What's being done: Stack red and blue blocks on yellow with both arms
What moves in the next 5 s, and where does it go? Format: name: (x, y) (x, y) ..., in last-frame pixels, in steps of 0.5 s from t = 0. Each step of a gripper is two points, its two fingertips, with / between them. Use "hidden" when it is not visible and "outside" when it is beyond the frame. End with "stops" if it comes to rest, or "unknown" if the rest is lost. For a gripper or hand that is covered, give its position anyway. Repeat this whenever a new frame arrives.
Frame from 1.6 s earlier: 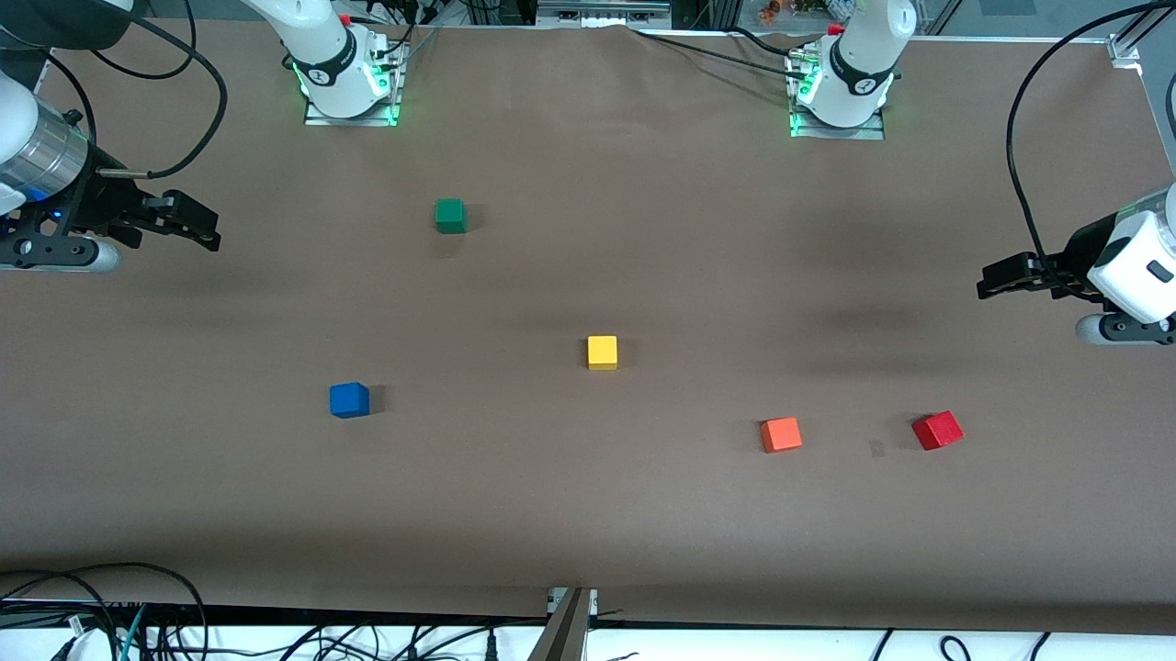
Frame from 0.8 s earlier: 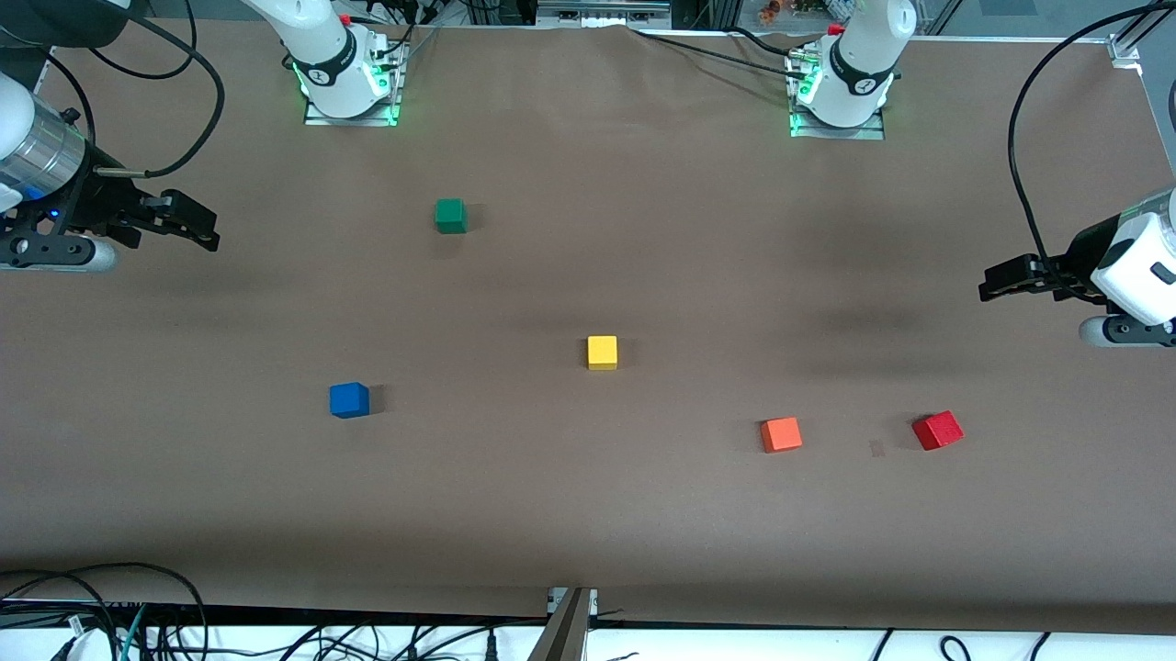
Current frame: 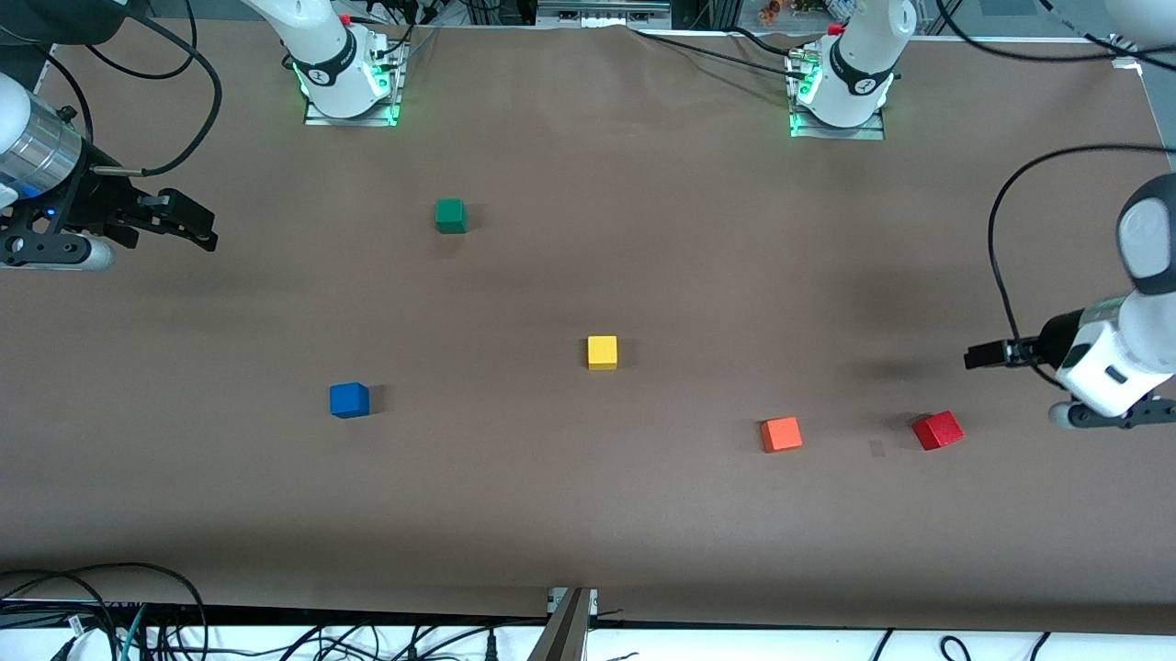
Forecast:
red block: (937, 430) (937, 430) (937, 430) (937, 430) (937, 430) (933, 437) (843, 432) hidden hidden (599, 335) (601, 342)
robot's left gripper: (968, 362)/(1028, 358) (954, 397)/(1007, 389) (942, 426)/(989, 412) (923, 441)/(967, 426) (918, 437)/(958, 422) (924, 440)/(950, 431) (825, 428)/(856, 426) (666, 364)/(698, 366) (595, 323)/(625, 326) (581, 330)/(610, 332) (582, 338)/(611, 339)
robot's right gripper: (139, 242)/(211, 245) (138, 242)/(210, 245) (138, 242)/(210, 245) (138, 242)/(210, 245) (138, 242)/(210, 245) (139, 242)/(210, 245) (141, 249)/(213, 251) (213, 306)/(277, 306) (278, 361)/(335, 358) (310, 403)/(361, 397) (325, 408)/(371, 403)

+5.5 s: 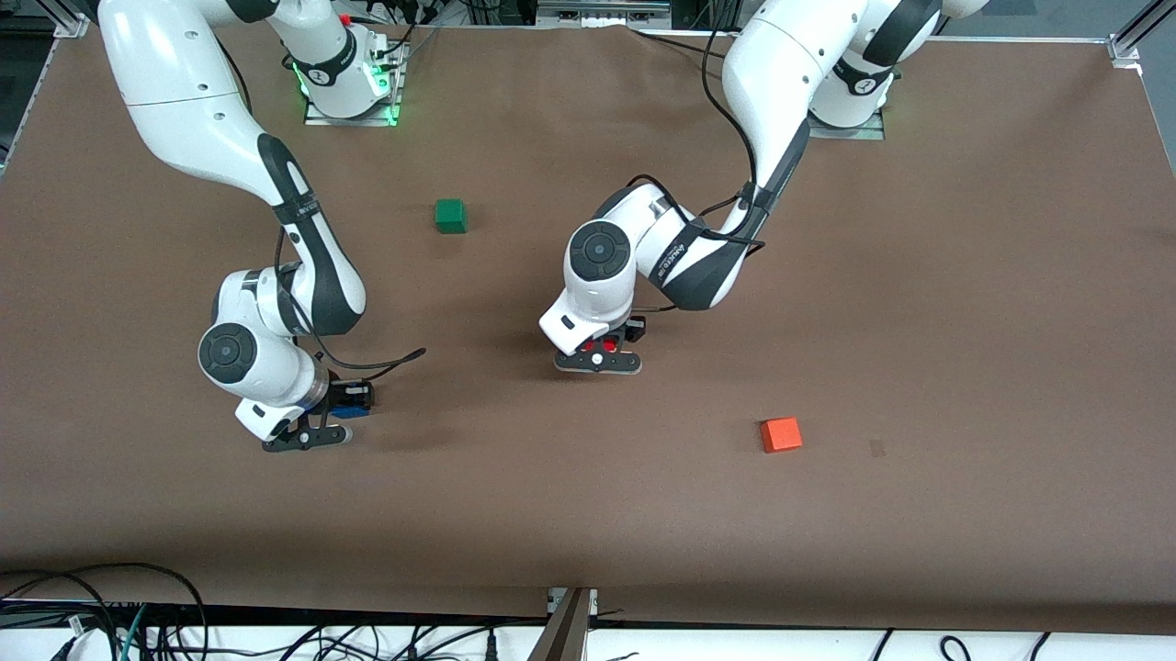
blue block: (349, 398) (346, 397) (337, 381) (465, 354) (544, 339) (597, 329) stops
robot's left gripper: (584, 339)/(613, 341) (580, 340)/(619, 342) (615, 361)/(670, 357) (780, 394)/(847, 392) (961, 382)/(1034, 376) (1006, 356)/(1073, 345) (1016, 305)/(1085, 301) (964, 249)/(1035, 250) stops
robot's right gripper: (336, 408)/(364, 405) (334, 407)/(363, 403) (320, 385)/(353, 381) (447, 358)/(480, 359) (559, 340)/(590, 343) (580, 336)/(611, 339) (583, 335)/(617, 337) (568, 334)/(621, 339) (421, 340)/(483, 354) (232, 278)/(293, 287) (195, 255)/(259, 266)

